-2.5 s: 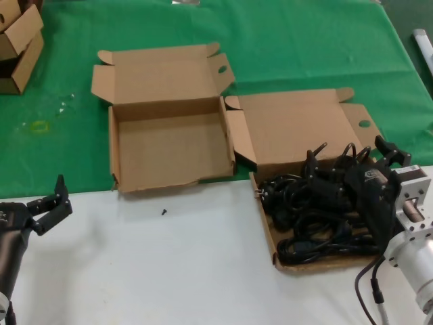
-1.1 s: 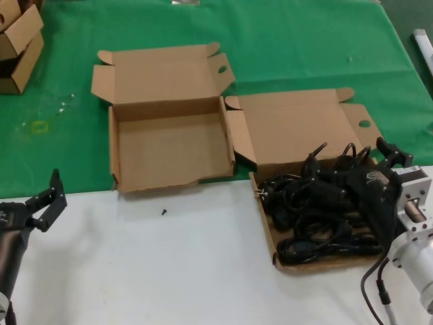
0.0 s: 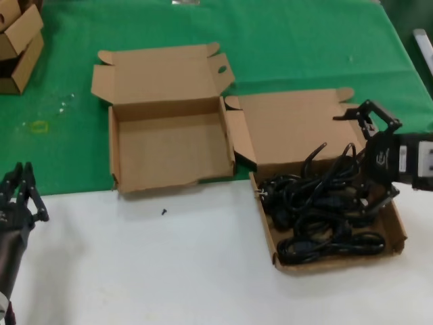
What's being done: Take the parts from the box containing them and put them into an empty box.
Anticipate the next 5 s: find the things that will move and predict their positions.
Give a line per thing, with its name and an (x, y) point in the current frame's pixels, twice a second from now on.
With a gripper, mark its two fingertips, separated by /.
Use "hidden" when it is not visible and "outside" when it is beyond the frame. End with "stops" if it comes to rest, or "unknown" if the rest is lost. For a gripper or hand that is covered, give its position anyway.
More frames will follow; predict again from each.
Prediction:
bundled black power cord: (313, 179) (313, 179) (313, 179) (310, 178) (308, 174) (308, 173) (313, 170) (310, 140) (297, 116) (261, 105) (206, 106)
robot's right gripper: (336, 192)/(339, 120) (348, 196)/(328, 132) (345, 193)/(325, 133) (331, 184)/(315, 135) (323, 179)/(313, 148) (317, 174)/(313, 163) (324, 168)/(322, 162) (327, 142)/(326, 137) (315, 115)/(315, 109) (279, 97)/(279, 91) (222, 101)/(221, 95)

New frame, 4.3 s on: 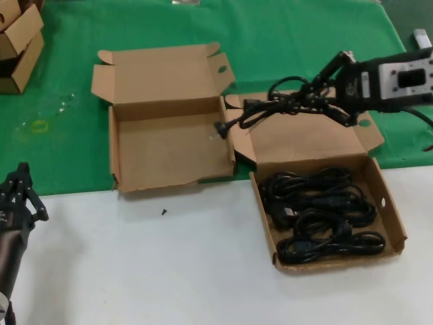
bundled black power cord: (283, 105) (228, 106) (190, 116) (175, 126) (173, 132) (174, 135) stops
robot's left gripper: (24, 168)/(28, 168) (24, 168)/(28, 168) (24, 168)/(28, 168) (24, 168)/(28, 168) (24, 168)/(28, 168) (24, 168)/(28, 168) (24, 168)/(28, 168) (24, 168)/(28, 168) (23, 168)/(29, 168) (18, 169)/(34, 168) (2, 173)/(47, 170)
robot's right gripper: (297, 101)/(297, 95) (244, 95)/(243, 89) (200, 112)/(200, 107) (185, 125)/(185, 119) (187, 128)/(186, 123) (189, 132)/(187, 119) (207, 137)/(204, 99) (235, 134)/(236, 77) (243, 135)/(247, 66) (233, 137)/(250, 69) (231, 137)/(265, 75)

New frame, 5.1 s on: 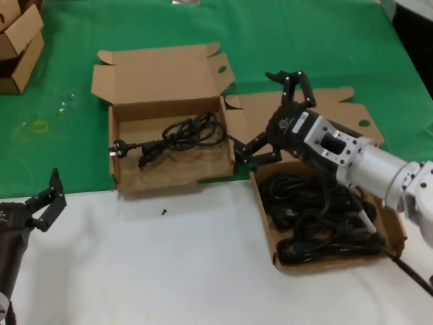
robot's left gripper: outside/(51, 171) outside/(58, 174) outside/(61, 176) stops
robot's right gripper: (233, 137)/(270, 77) (248, 138)/(298, 90) (276, 143)/(336, 112) (305, 153)/(370, 135) stops

